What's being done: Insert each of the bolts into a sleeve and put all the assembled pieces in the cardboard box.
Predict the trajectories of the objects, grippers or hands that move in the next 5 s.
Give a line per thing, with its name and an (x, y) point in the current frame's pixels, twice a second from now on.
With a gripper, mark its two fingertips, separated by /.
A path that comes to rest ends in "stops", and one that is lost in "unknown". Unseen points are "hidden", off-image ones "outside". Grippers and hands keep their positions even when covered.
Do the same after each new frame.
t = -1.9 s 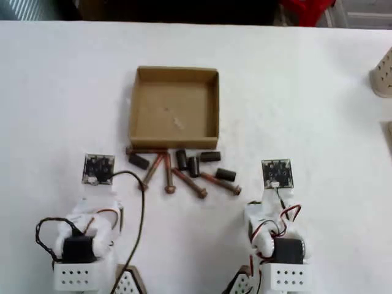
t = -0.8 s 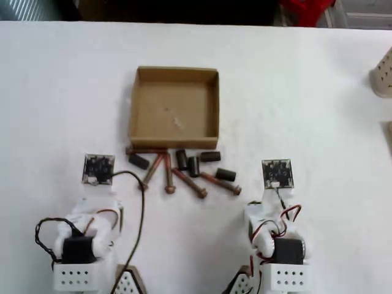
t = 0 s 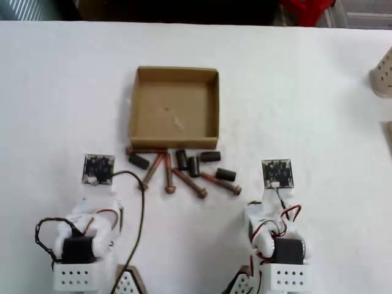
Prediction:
left gripper: (103, 203)/(109, 203) (102, 194)/(108, 194) (100, 180)/(107, 180) (96, 169)/(102, 169) (97, 167)/(103, 166) (97, 170)/(104, 169) (101, 171)/(108, 171) stops
right gripper: (262, 205)/(268, 205) (263, 205)/(269, 205) (281, 202)/(287, 203) (281, 202)/(287, 203) (276, 188)/(282, 188) (256, 169)/(264, 167) (230, 166)/(240, 159) (219, 172)/(230, 160) (221, 180)/(229, 165) (223, 181)/(229, 166) (224, 179)/(230, 166)

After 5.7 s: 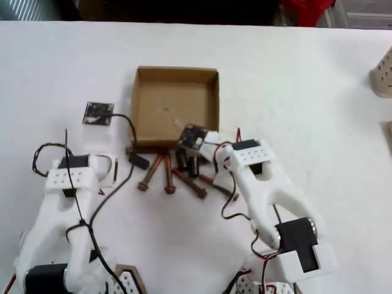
left gripper: (104, 171)/(110, 172) (111, 168)/(118, 169) (153, 153)/(158, 159) (197, 165)/(197, 176) (207, 177)/(204, 193) (213, 178)/(208, 195) (217, 179)/(212, 194) (216, 180)/(213, 191) (213, 177)/(212, 185) (210, 172)/(211, 179) (208, 166)/(209, 173)
right gripper: (226, 176)/(232, 166) (258, 164)/(268, 159) (294, 171)/(305, 170) (315, 183)/(326, 185) stops

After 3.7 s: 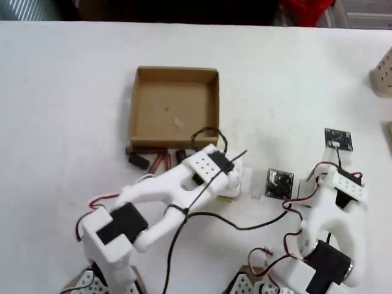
black sleeve: hidden hidden hidden hidden hidden hidden hidden hidden (195, 129) (175, 131) (185, 143)
left gripper: (215, 180)/(213, 189) (212, 175)/(212, 183) (209, 170)/(210, 177) (205, 161)/(207, 167) (194, 141)/(198, 146) (162, 127)/(168, 130) (99, 140)/(106, 140) (84, 149)/(91, 148) stops
right gripper: (314, 184)/(325, 186) (315, 184)/(326, 186) (315, 184)/(326, 186) (315, 184)/(326, 186) (315, 184)/(326, 186) (315, 184)/(326, 186) (299, 172)/(310, 175) (254, 149)/(265, 149) (200, 135)/(212, 132) (169, 134)/(181, 130) (179, 144)/(192, 141)

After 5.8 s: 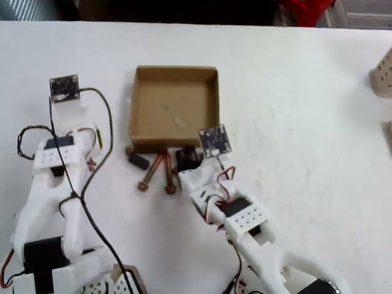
black sleeve: (189, 153) hidden hidden hidden (194, 157) (194, 142) (186, 148) (172, 157) (154, 159) (152, 160) hidden
rusty bolt: (86, 147) (86, 146) (86, 143) (86, 143) (86, 143) (87, 144) (99, 136) (117, 120) (127, 118) (140, 128) (145, 134)
left gripper: (83, 148)/(90, 146) (83, 147)/(90, 145) (83, 143)/(89, 142) (83, 143)/(89, 142) (83, 143)/(89, 142) (84, 145)/(90, 143) (95, 134)/(102, 133) (113, 114)/(121, 114) (121, 111)/(131, 112) (134, 123)/(143, 124) (139, 129)/(148, 130)
right gripper: (183, 156)/(195, 153) (185, 151)/(195, 149) (180, 161)/(191, 159) (181, 170)/(193, 166) (188, 160)/(200, 157) (188, 146)/(201, 143) (180, 152)/(193, 149) (166, 162)/(178, 157) (148, 163)/(159, 157) stops

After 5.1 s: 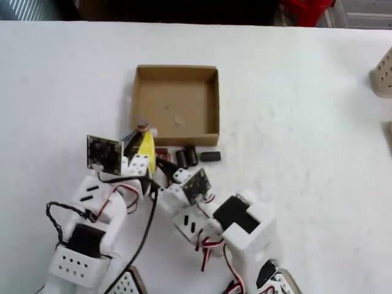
black sleeve: hidden hidden hidden hidden hidden (154, 159) (156, 160) (169, 160) (197, 140) (215, 130) hidden
rusty bolt: (145, 135) (147, 138) (148, 142) (151, 148) (153, 154) (155, 159) (158, 161) (169, 162) (197, 143) (214, 134) (214, 104)
left gripper: (140, 130)/(148, 131) (141, 133)/(150, 134) (142, 135)/(152, 137) (140, 139)/(157, 141) (139, 142)/(162, 146) (131, 141)/(160, 145) (103, 136)/(131, 135) (87, 165)/(113, 165) (95, 181)/(118, 181) stops
right gripper: (146, 164)/(157, 159) (147, 164)/(158, 159) (147, 164)/(158, 159) (148, 164)/(159, 159) (149, 164)/(160, 159) (150, 164)/(161, 159) (151, 165)/(163, 160) (163, 164)/(175, 160) (191, 144)/(204, 141) (209, 134)/(221, 130) (208, 102)/(219, 99)

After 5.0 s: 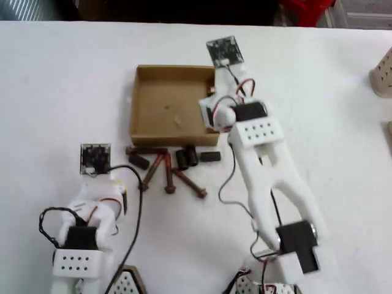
rusty bolt: (214, 104) (208, 107) (203, 113) (203, 113) (203, 113) (203, 113) (203, 113) (203, 113) (202, 113) stops
right gripper: (208, 102)/(219, 99) (202, 101)/(213, 98) (196, 103)/(209, 99) (197, 101)/(212, 96) (203, 113)/(216, 105) (206, 143)/(217, 132) (208, 162)/(216, 148) (207, 162)/(213, 147) (205, 163)/(209, 147) (205, 164)/(207, 149) (206, 164)/(207, 151)

